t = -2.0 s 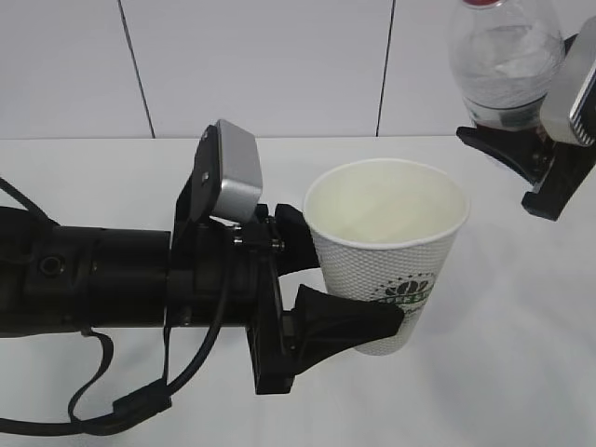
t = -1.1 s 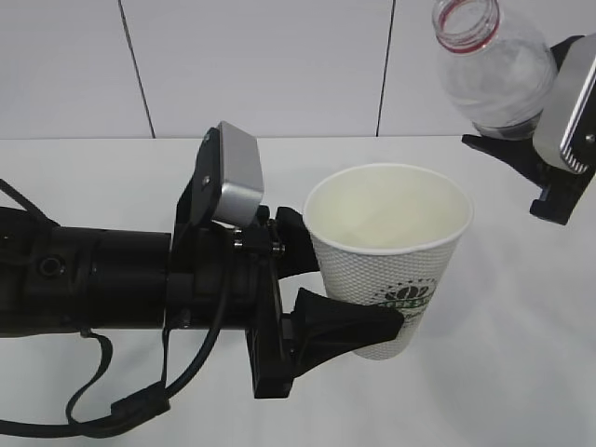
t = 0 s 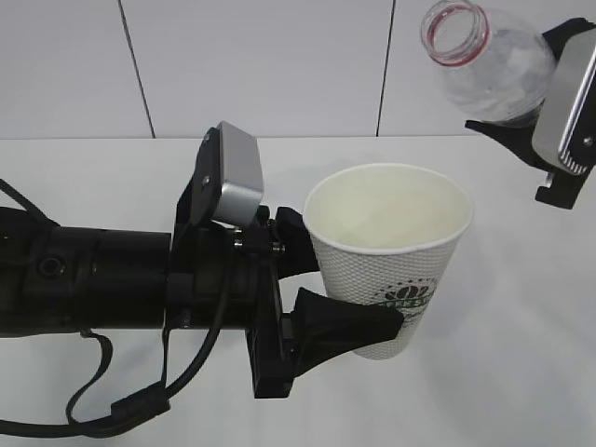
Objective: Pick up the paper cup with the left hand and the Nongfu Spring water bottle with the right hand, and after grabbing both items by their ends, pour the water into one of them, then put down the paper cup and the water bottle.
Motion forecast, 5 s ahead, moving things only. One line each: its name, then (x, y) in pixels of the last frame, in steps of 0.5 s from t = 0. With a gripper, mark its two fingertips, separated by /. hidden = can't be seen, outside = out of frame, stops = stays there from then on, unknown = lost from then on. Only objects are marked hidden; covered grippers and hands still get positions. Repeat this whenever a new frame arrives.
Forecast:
white paper cup with green logo: (388, 259) (388, 259) (393, 268) (395, 273) stops
clear plastic water bottle with red neck ring: (490, 64) (487, 67) (486, 74) (485, 79) (485, 81) (486, 82) (487, 81) (489, 80) stops
robot's left gripper: (369, 263)/(394, 318) (369, 263)/(394, 318) (377, 271)/(399, 331) (378, 276)/(398, 339) stops
robot's right gripper: (474, 121)/(495, 61) (475, 117)/(494, 56) (476, 116)/(494, 55) (478, 114)/(494, 52) (479, 113)/(494, 51) (479, 107)/(494, 45) (483, 102)/(496, 39) (486, 95)/(500, 33) (483, 88)/(497, 24) stops

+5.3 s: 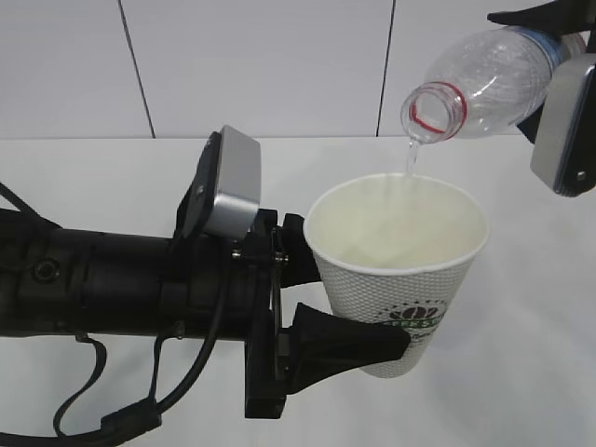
robot's left gripper: (380, 275)/(401, 338) (380, 275)/(400, 338) (378, 275)/(399, 337) (372, 277)/(393, 337) (368, 273)/(391, 331) stops

